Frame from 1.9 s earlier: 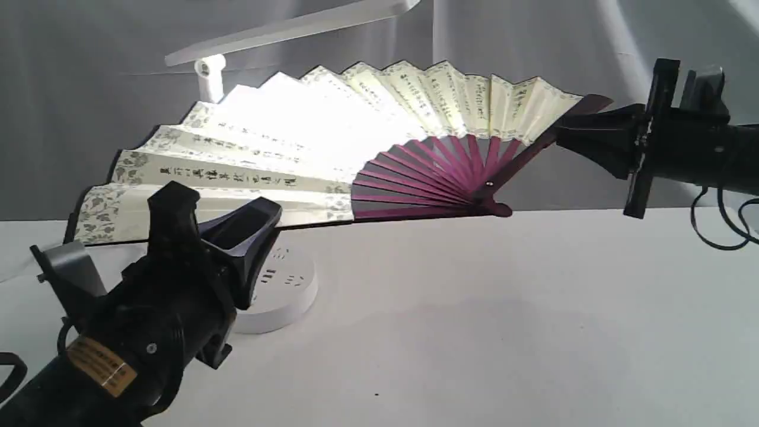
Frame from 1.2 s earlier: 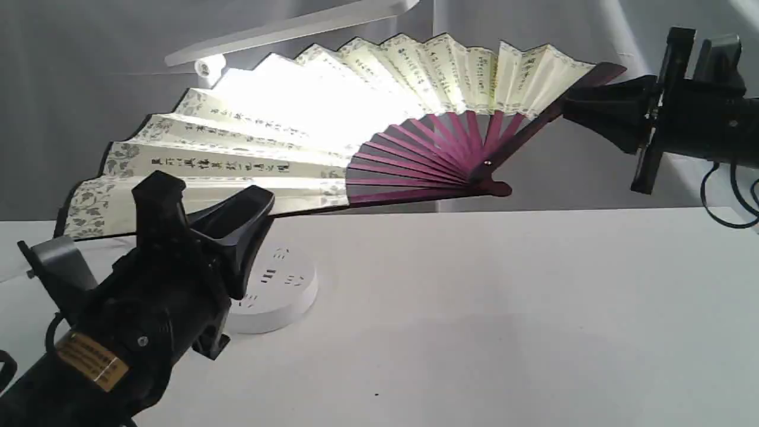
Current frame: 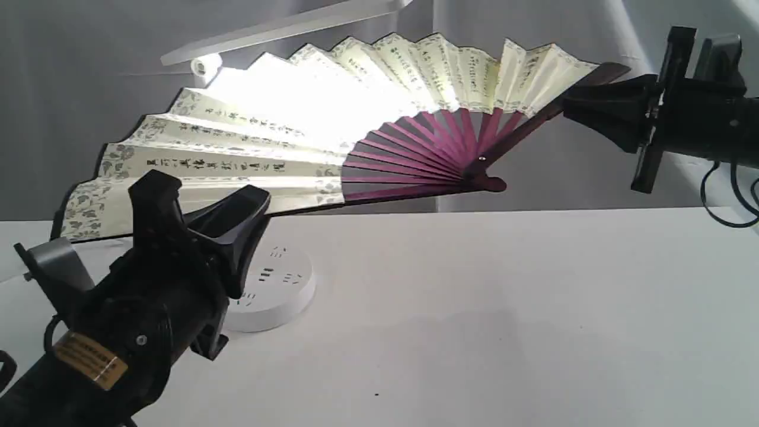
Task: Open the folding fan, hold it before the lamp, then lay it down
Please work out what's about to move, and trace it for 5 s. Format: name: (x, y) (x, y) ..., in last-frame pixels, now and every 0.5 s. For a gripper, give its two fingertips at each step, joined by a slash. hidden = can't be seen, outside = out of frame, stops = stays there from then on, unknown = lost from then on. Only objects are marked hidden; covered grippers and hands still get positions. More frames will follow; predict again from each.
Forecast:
paper folding fan: (333, 132) (330, 129) (332, 123) (335, 118) (339, 123) (345, 164) (351, 201) (358, 225) (362, 233) (368, 240) (372, 243)
robot's left gripper: (267, 193)/(266, 191) (259, 192)/(258, 190) (262, 175)/(262, 173) (266, 174)/(266, 172) (273, 179)/(273, 177) (280, 220)/(280, 218) (288, 252)/(288, 250) (290, 279)/(290, 278) (290, 285)/(290, 283) (294, 288)/(294, 286) (297, 292)/(297, 291)
robot's right gripper: (565, 93)/(564, 102) (565, 92)/(564, 101) (568, 89)/(567, 97) (570, 89)/(570, 97) (570, 89)/(569, 97) (565, 124)/(565, 132) (565, 178)/(565, 186) (565, 202)/(567, 209) (566, 213)/(568, 221) (568, 222)/(571, 230) (570, 225)/(574, 233)

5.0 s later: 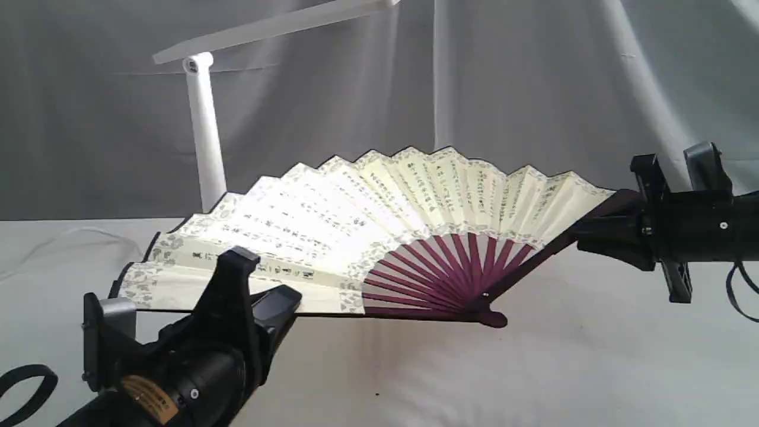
paper folding fan: (372, 243) (378, 251) (388, 260) (399, 269) (397, 283) (398, 306) (402, 318) (408, 324) (416, 328) (426, 340) (433, 352)
robot's left gripper: (297, 292)/(297, 291) (297, 292)/(297, 290) (309, 303)/(310, 301) (324, 321)/(324, 319) (316, 327)/(317, 326) (316, 349)/(316, 348) (320, 364)/(320, 362) (329, 378)/(329, 376) (335, 373)/(335, 371) (344, 402)/(344, 400) (346, 422)/(346, 420)
robot's right gripper: (570, 225)/(574, 233) (571, 230)/(575, 238) (576, 238)/(581, 246) (585, 246)/(590, 254) (585, 259)/(590, 267) (579, 282)/(584, 289) (580, 287)/(585, 295) (584, 295)/(589, 303) (574, 305)/(599, 334) (575, 304)/(603, 336) (576, 282)/(604, 315)

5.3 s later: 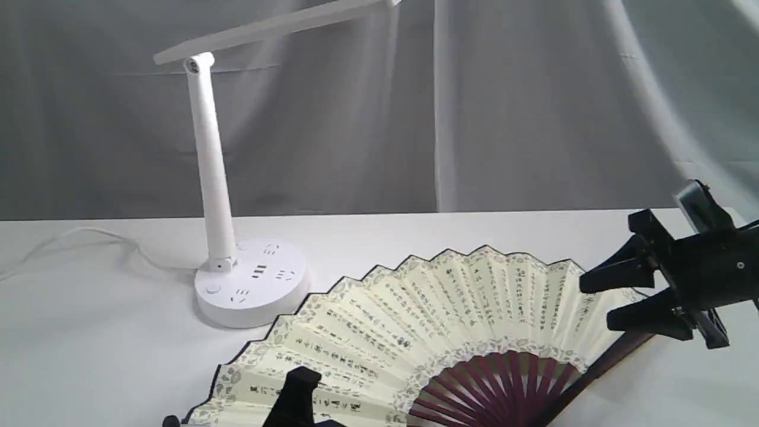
robot's left gripper: outside/(345, 420) outside/(353, 426) outside/(311, 401) (187, 381)/(190, 380) (80, 342)/(80, 342) (65, 363)/(65, 363) (14, 389)/(14, 389) (26, 392)/(26, 392) (17, 353)/(17, 353) outside outside
robot's right gripper: (574, 276)/(601, 310) (573, 276)/(598, 310) (572, 276)/(597, 311) (589, 295)/(618, 312) (668, 306)/(679, 307) (749, 319)/(749, 319) outside outside outside outside outside

